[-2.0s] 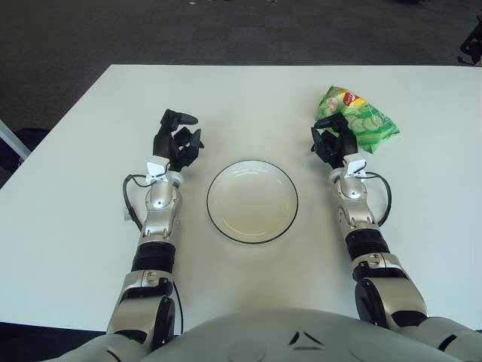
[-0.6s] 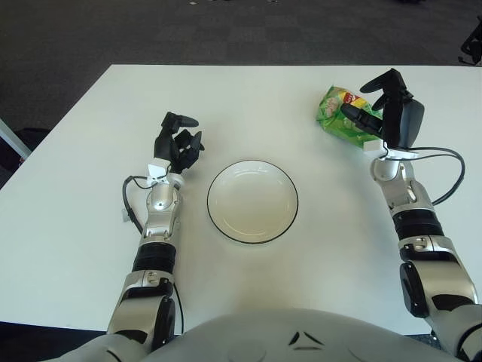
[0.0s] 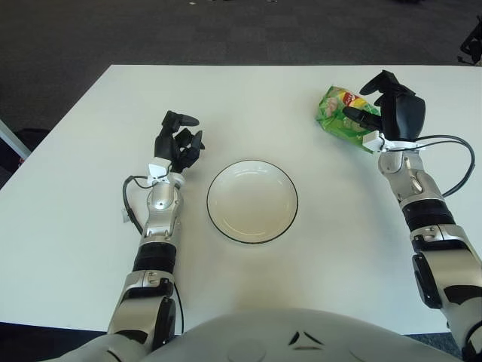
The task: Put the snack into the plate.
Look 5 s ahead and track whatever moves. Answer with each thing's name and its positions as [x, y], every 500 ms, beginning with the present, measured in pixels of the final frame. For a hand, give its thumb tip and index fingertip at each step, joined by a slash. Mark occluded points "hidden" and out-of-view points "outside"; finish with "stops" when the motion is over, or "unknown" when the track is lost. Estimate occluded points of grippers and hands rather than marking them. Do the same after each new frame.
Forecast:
right robot hand: [343, 109]/[359, 93] [341, 114]/[355, 89] [338, 119]/[350, 86] [336, 122]/[346, 92] [333, 125]/[343, 98] [331, 128]/[340, 103] [332, 132]/[339, 105] [334, 135]/[340, 107] [335, 138]/[345, 108] [339, 136]/[350, 110] [344, 136]/[353, 112]

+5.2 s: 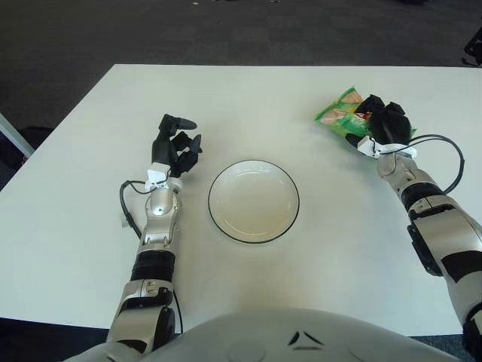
green chip bag: [362, 120] [348, 110] [334, 101] [318, 96] [295, 111] [279, 129] [275, 140] [276, 147] [278, 159] [275, 171] [273, 174]
right robot hand: [346, 136]/[355, 112] [334, 128]/[342, 102] [321, 121]/[329, 91] [308, 118]/[313, 87] [288, 135]/[289, 105] [280, 152]/[274, 122] [283, 162]/[272, 132] [284, 165]/[272, 135] [287, 169]/[265, 136] [290, 173]/[253, 131] [294, 173]/[250, 126]

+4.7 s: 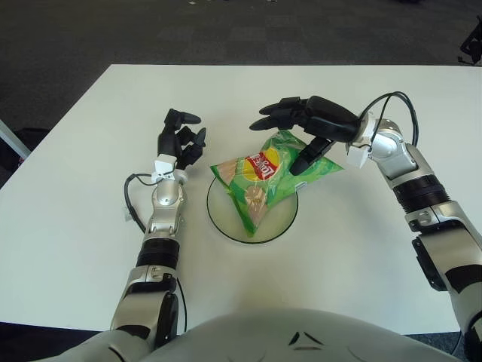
right robot hand: [291, 173]/[249, 127] [296, 173]/[250, 124] [323, 137]/[283, 83] [342, 99]/[320, 43] [345, 93]/[336, 47] [349, 84]/[348, 64] [345, 97]/[345, 89] [341, 112]/[342, 105] [339, 123]/[340, 116] [338, 132]/[338, 126] [339, 132]/[338, 127]

